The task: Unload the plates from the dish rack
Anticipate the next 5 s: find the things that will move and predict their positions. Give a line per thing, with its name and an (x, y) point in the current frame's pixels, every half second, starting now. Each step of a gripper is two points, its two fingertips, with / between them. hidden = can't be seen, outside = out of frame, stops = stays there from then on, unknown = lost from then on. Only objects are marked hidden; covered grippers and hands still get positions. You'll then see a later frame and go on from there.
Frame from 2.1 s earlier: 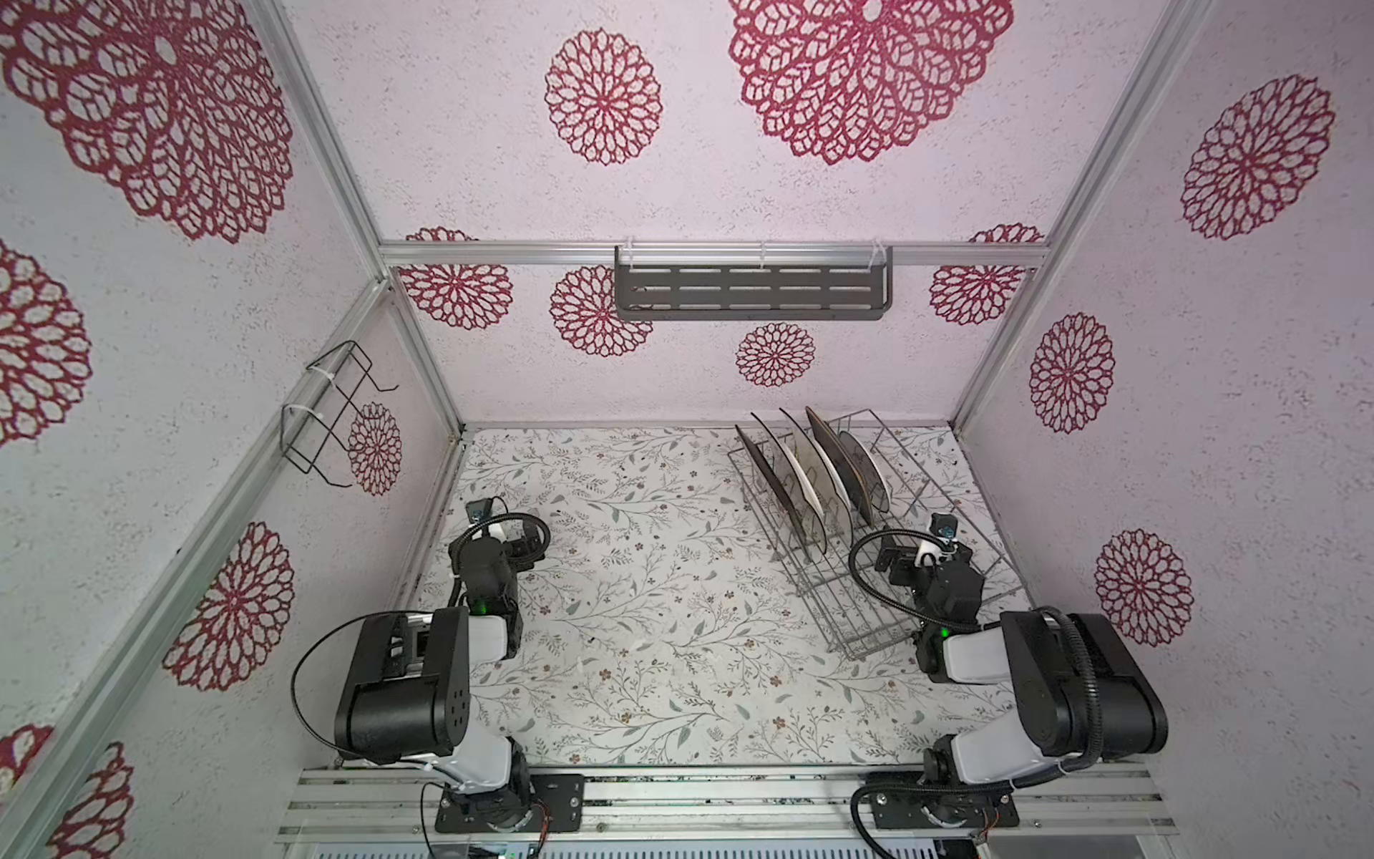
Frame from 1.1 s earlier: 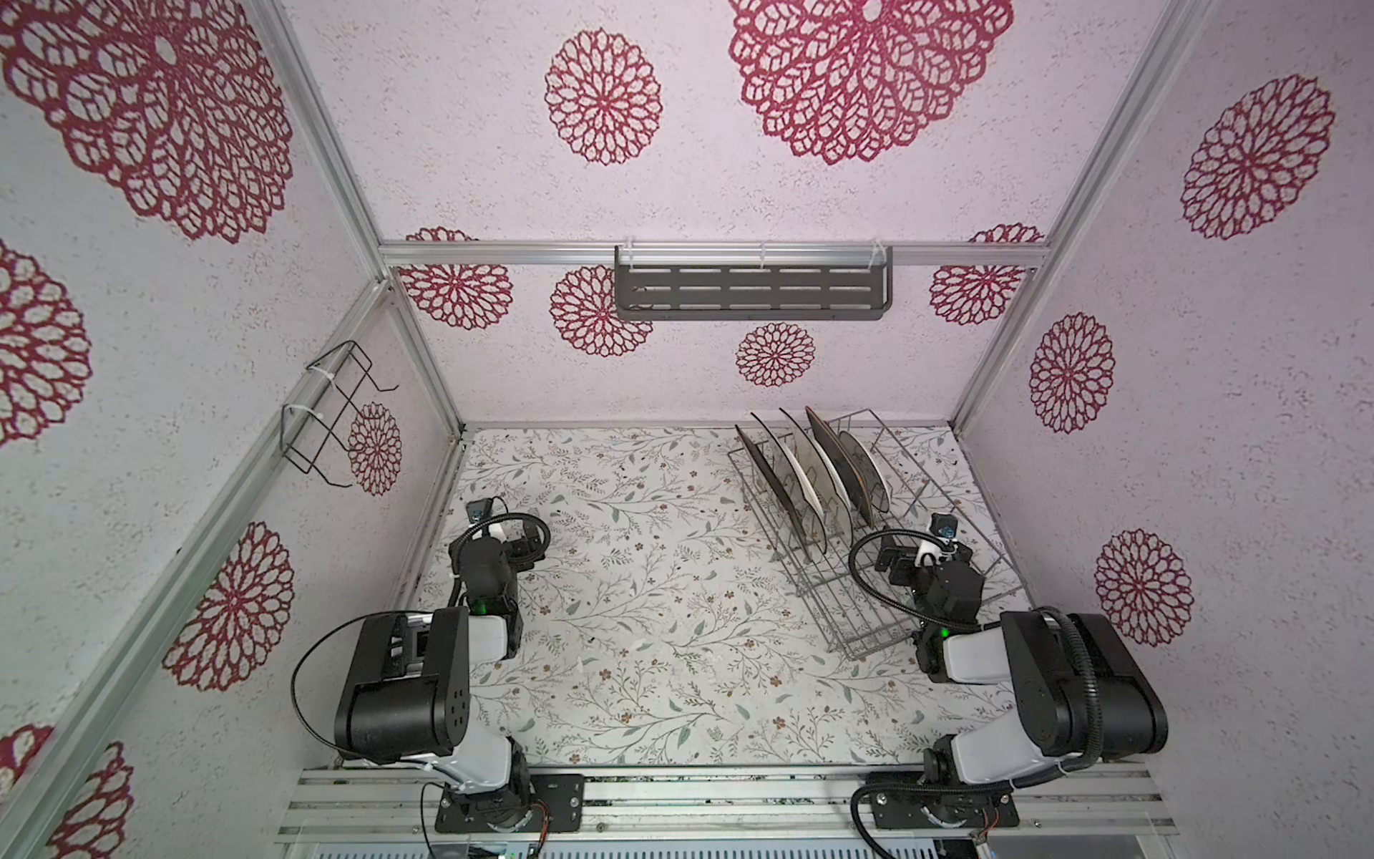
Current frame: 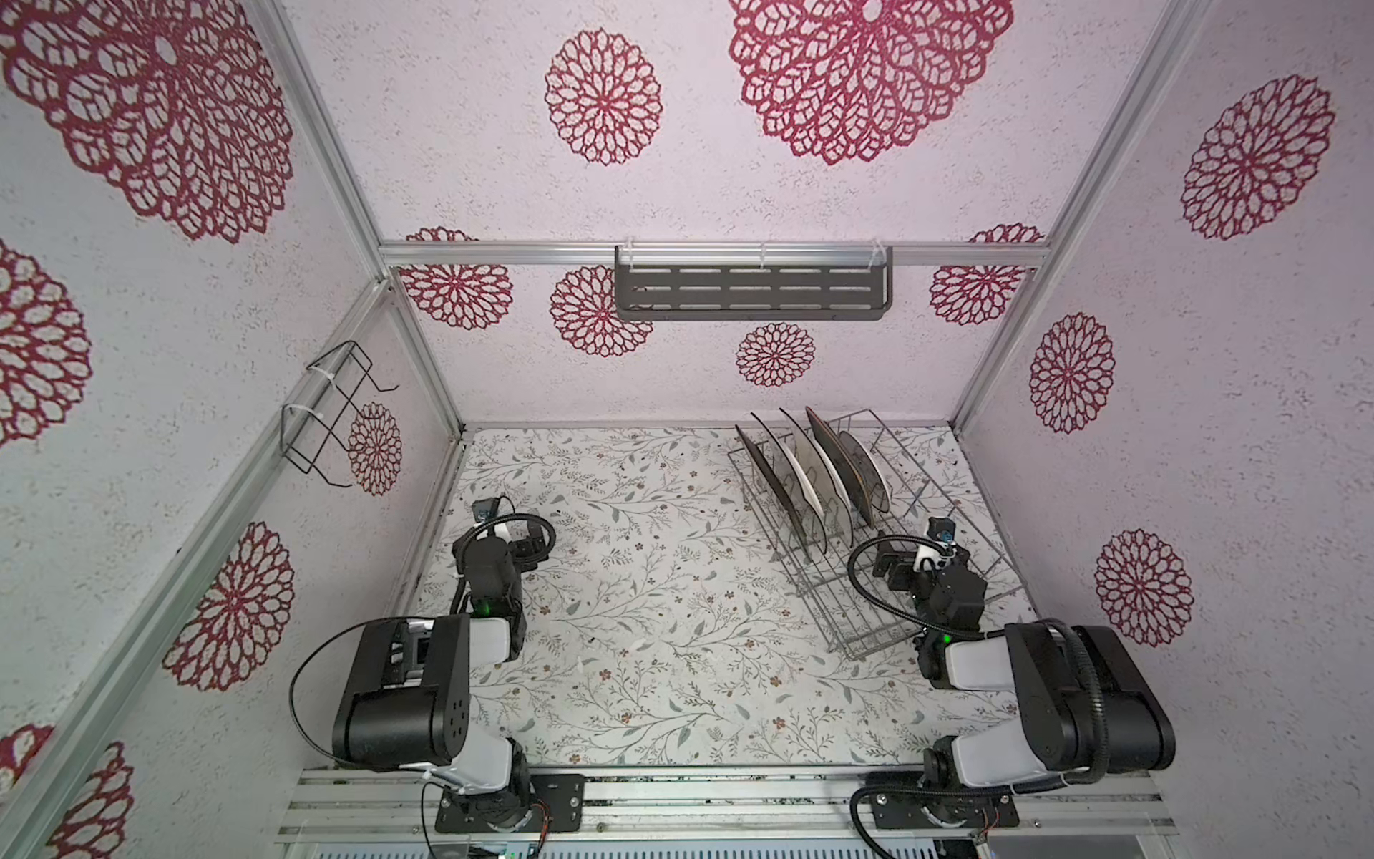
robot's left gripper: (477, 530)/(531, 519) (516, 522)/(572, 520) (546, 501)/(606, 501) (570, 539)/(625, 529) (582, 545)/(634, 531) (589, 545)/(640, 531) (596, 545)/(646, 534) (608, 545)/(657, 535) (614, 549)/(662, 538) stops
robot's right gripper: (880, 534)/(935, 537) (883, 522)/(941, 521) (883, 489)/(947, 489) (839, 485)/(902, 478) (820, 471)/(882, 458) (812, 462)/(845, 452) (814, 467)/(836, 459) (814, 470)/(835, 461) (821, 472)/(838, 464) stops

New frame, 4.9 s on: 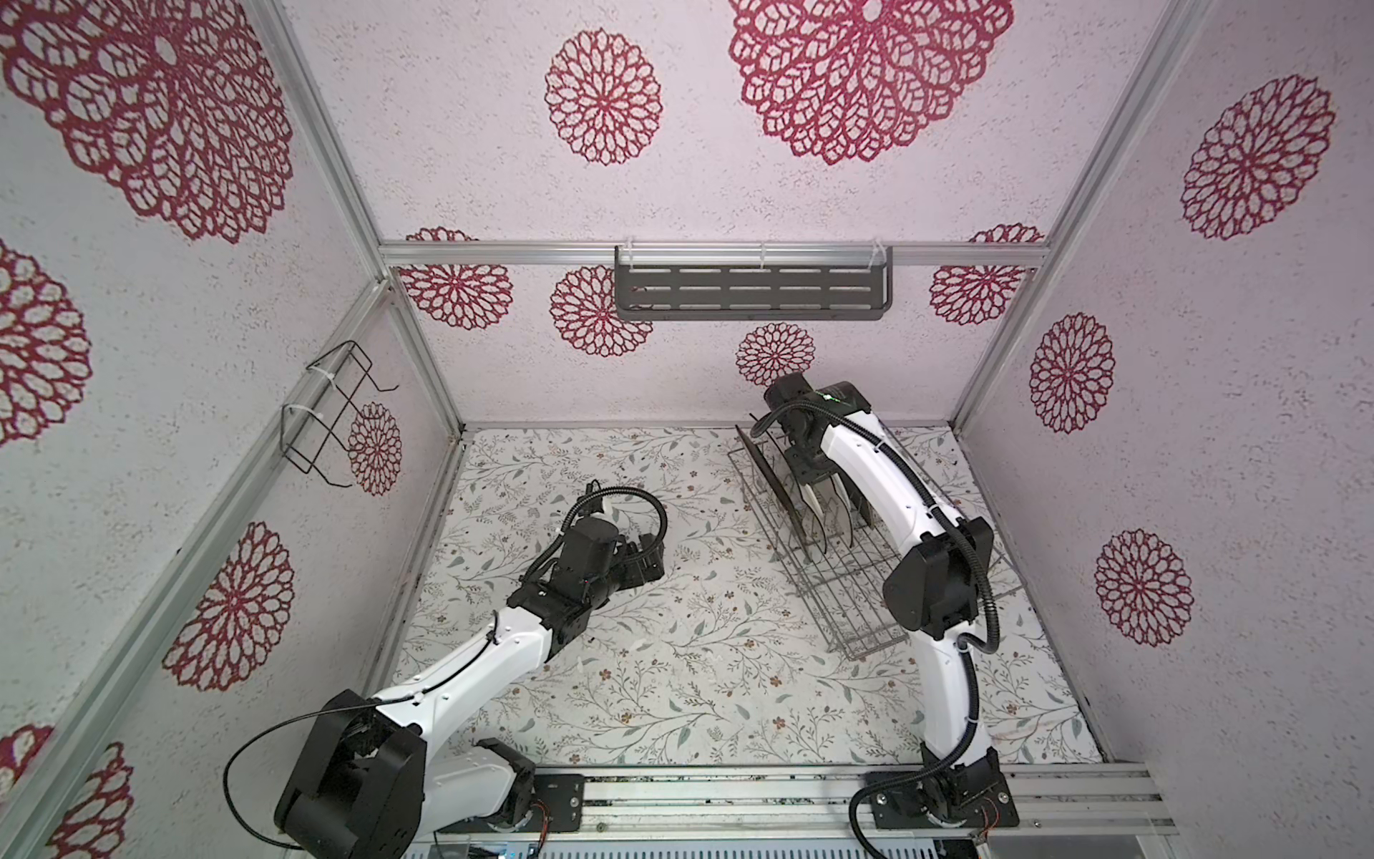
white square plate: (818, 475) (818, 475) (818, 475) (818, 473) (818, 469) (819, 461) (820, 445) (818, 426) (812, 407) (785, 399) (760, 399)
robot's left gripper: (614, 557)/(662, 545) (614, 558)/(662, 545) (613, 559)/(661, 545) (611, 558)/(659, 543) (612, 551)/(660, 536) (611, 550)/(659, 534) (610, 541)/(659, 525) (599, 544)/(649, 527) (587, 546)/(635, 526) (586, 519)/(636, 500) (614, 515)/(653, 493)
robot's right gripper: (828, 469)/(836, 465) (829, 469)/(836, 465) (827, 469)/(834, 465) (825, 464)/(832, 460) (828, 453)/(836, 449) (825, 444)/(833, 439) (831, 430)/(839, 424) (842, 430)/(851, 424) (854, 428)/(865, 423) (823, 431)/(834, 427) (783, 440)/(790, 440)

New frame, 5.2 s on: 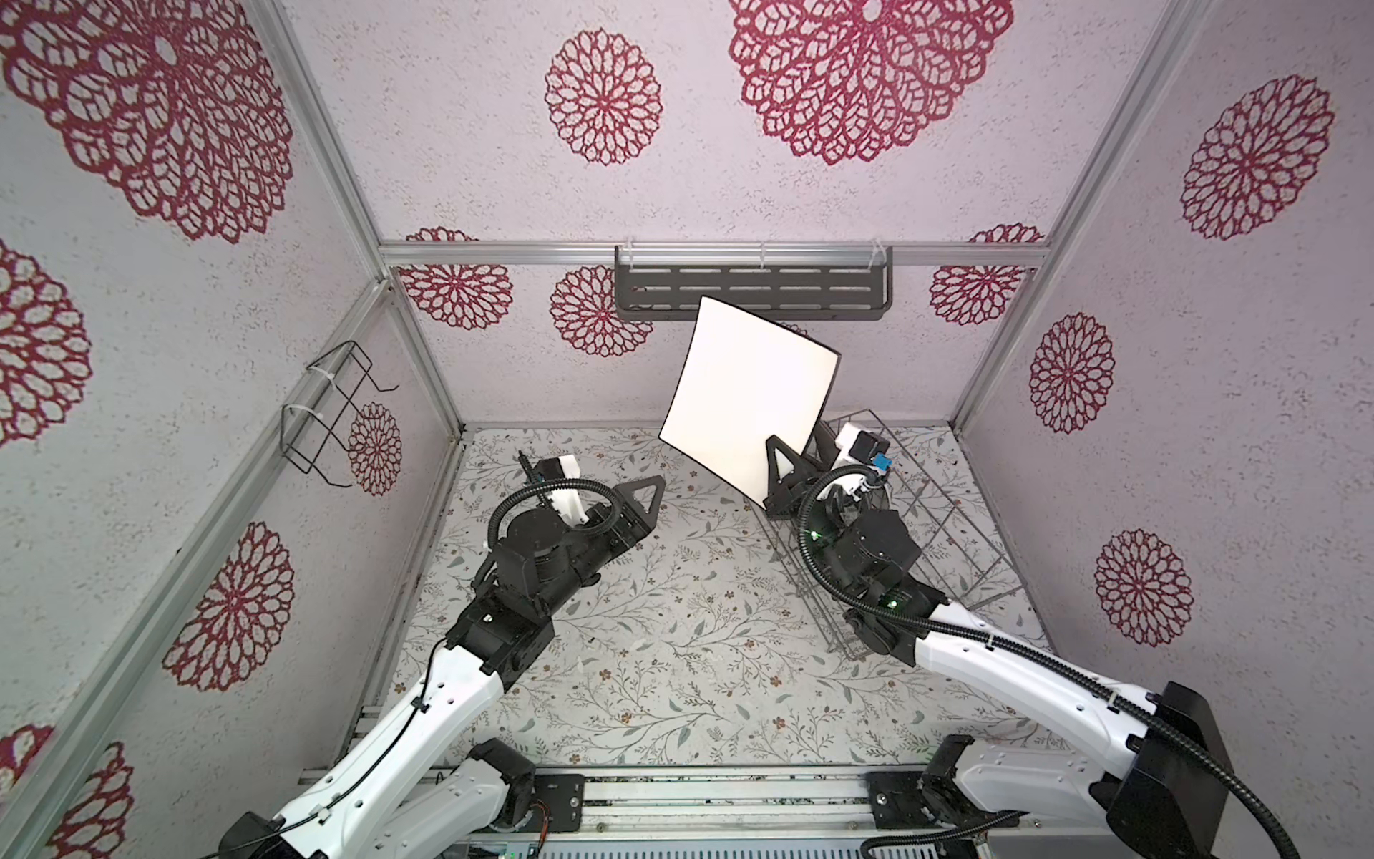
white square plate: (749, 399) (733, 409) (715, 417) (702, 417) (696, 419) (694, 421) (693, 426) (688, 433) (689, 438) (690, 442) (660, 440)
robot's left gripper: (631, 504)/(661, 480) (633, 489)/(644, 462) (642, 479)/(645, 456) (648, 477)/(648, 460) (654, 473)/(653, 460) (656, 470)/(654, 458) (656, 468)/(654, 457) (656, 466)/(654, 456) (654, 464)/(653, 460) (657, 469)/(656, 465) (629, 465)/(628, 460)
robot's right gripper: (769, 439)/(776, 440) (750, 449)/(756, 450) (726, 463)/(731, 465) (720, 459)/(724, 461) (712, 462)/(716, 464) (711, 467)/(714, 469) (711, 469)/(714, 472) (705, 477)/(708, 480) (705, 477)/(707, 479) (703, 478)/(713, 487) (720, 476)/(731, 487)

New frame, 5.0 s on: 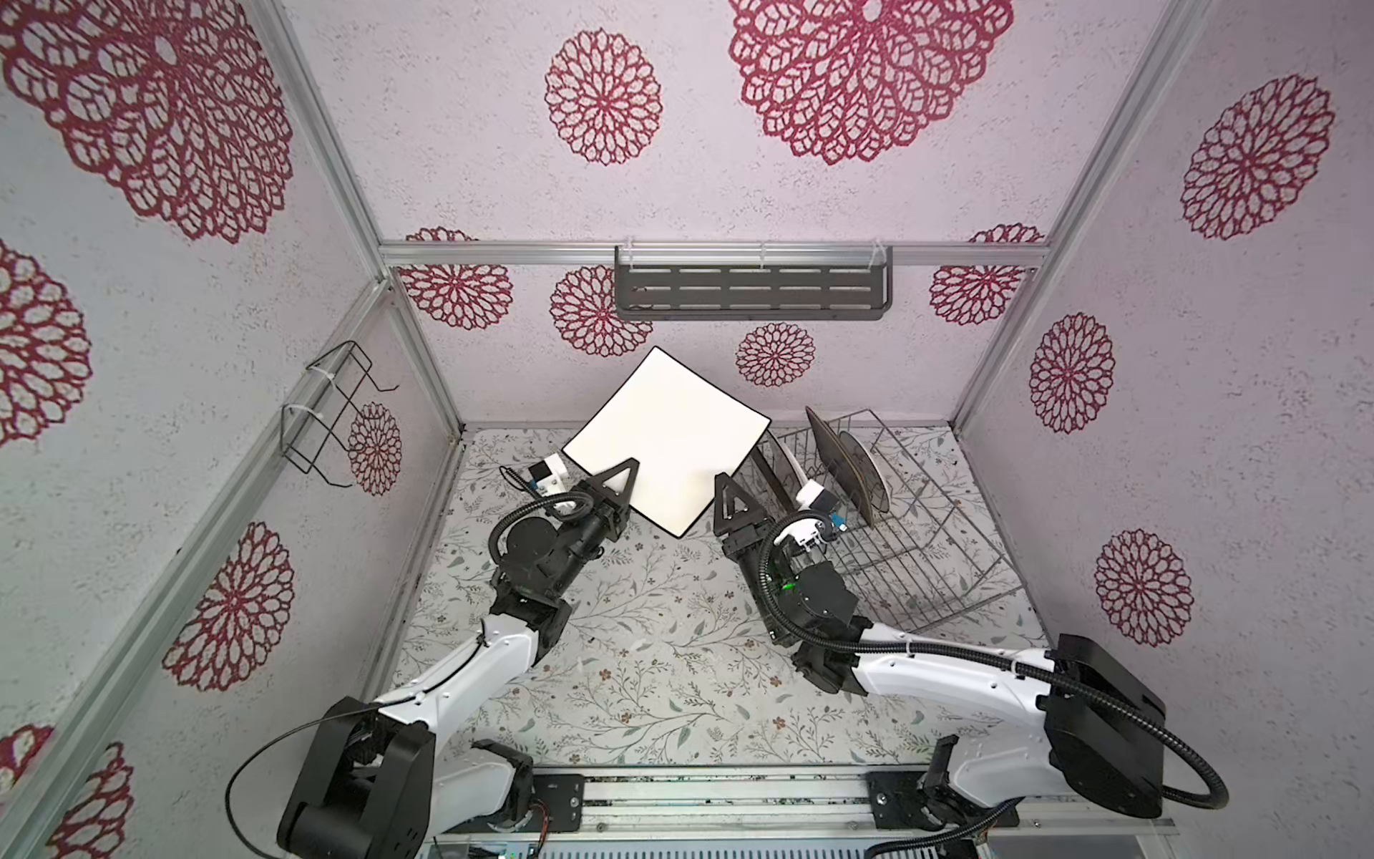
white square plate: (668, 440) (590, 454) (541, 484) (516, 506) (517, 504) (517, 507) (515, 516) stops
robot's left gripper: (634, 465)/(633, 460) (547, 486)/(547, 480) (516, 518)/(515, 512) (502, 533)/(502, 526) (504, 528)/(503, 522) (500, 535)/(500, 529) (499, 537)/(499, 531) (501, 543)/(500, 536) (500, 543)/(499, 536) (497, 537)/(495, 523) (500, 547)/(497, 523)
robot's right gripper: (718, 477)/(729, 488) (727, 471)/(743, 483) (688, 463)/(719, 468) (651, 514)/(695, 511) (633, 527)/(683, 520) (632, 538)/(682, 529) stops

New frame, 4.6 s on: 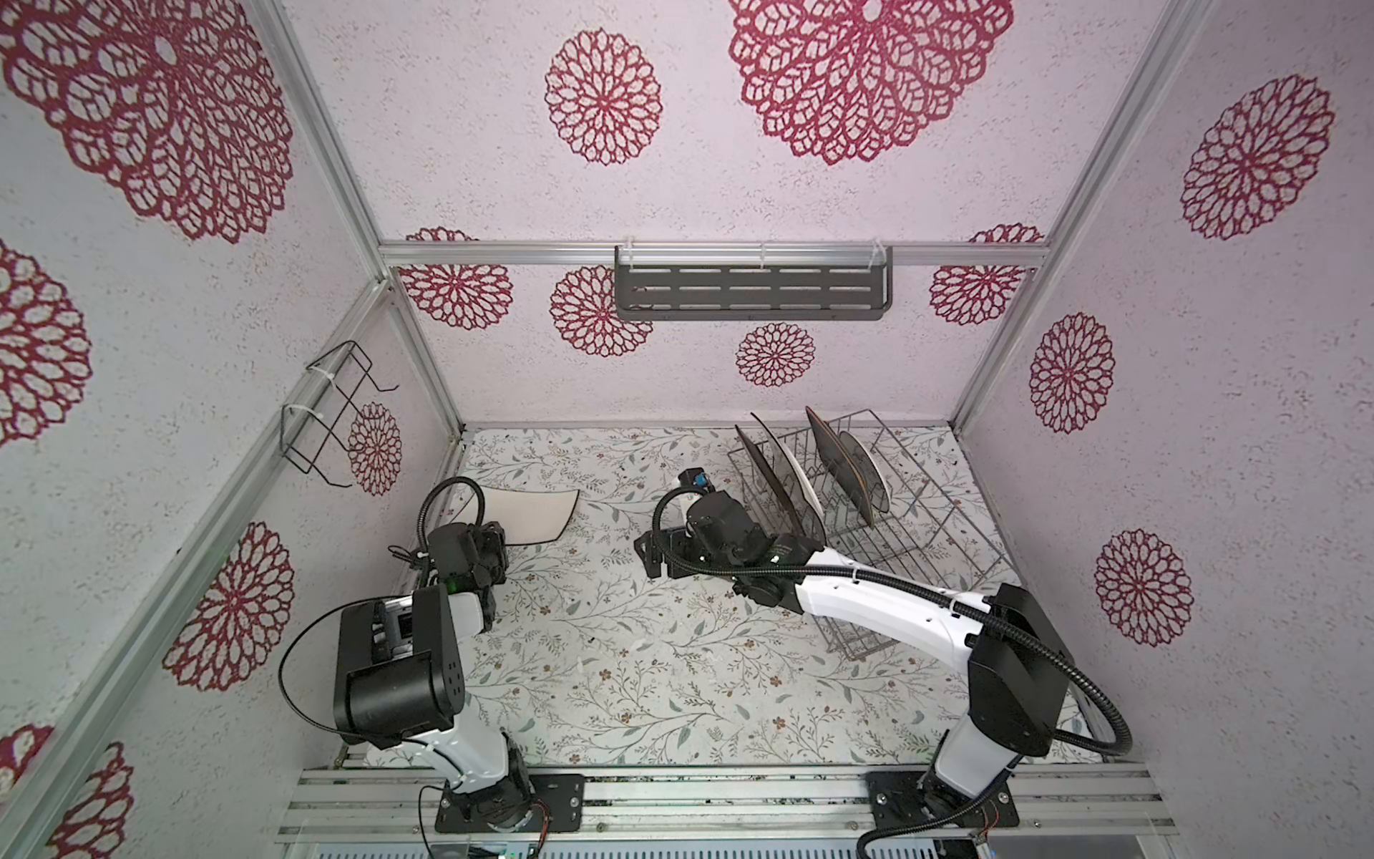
robot's left gripper: (497, 538)/(495, 523) (501, 550)/(498, 524) (503, 566)/(499, 533) (506, 581)/(504, 544) (505, 588)/(504, 549) (502, 599)/(505, 559) (500, 587)/(510, 547) (536, 565)/(563, 533) (550, 552)/(580, 523) (552, 541)/(584, 514) (557, 533)/(589, 506)
robot's right gripper: (637, 544)/(688, 535) (638, 545)/(689, 536) (645, 554)/(696, 544) (646, 561)/(697, 550) (650, 564)/(701, 553) (675, 568)/(729, 558) (725, 544)/(787, 531) (782, 494)/(849, 481) (783, 468)/(836, 454) (789, 470)/(821, 459) (790, 471)/(811, 463)

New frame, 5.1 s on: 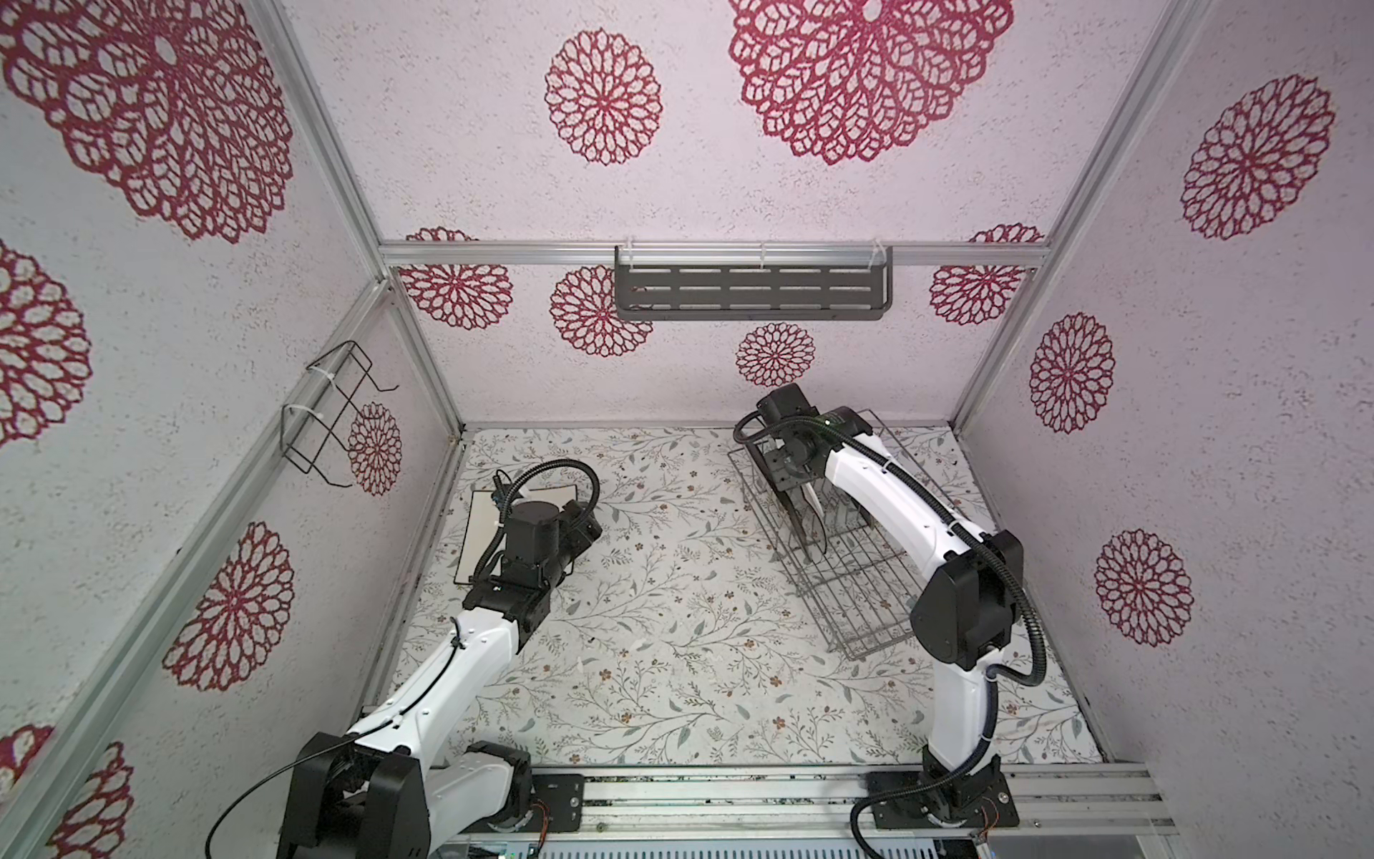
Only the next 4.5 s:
white square plate: (797, 481) (797, 481) (798, 481) (801, 481) (804, 472) (809, 451) (816, 426) (825, 401) (835, 384) (844, 372)
robot's right gripper: (791, 471)/(811, 463) (792, 473)/(807, 467) (803, 472)/(812, 468) (805, 471)/(813, 467) (810, 468)/(819, 465) (820, 449)/(829, 445) (829, 440)/(839, 436) (842, 426)/(853, 423) (857, 422)/(869, 421) (859, 416)/(870, 417)

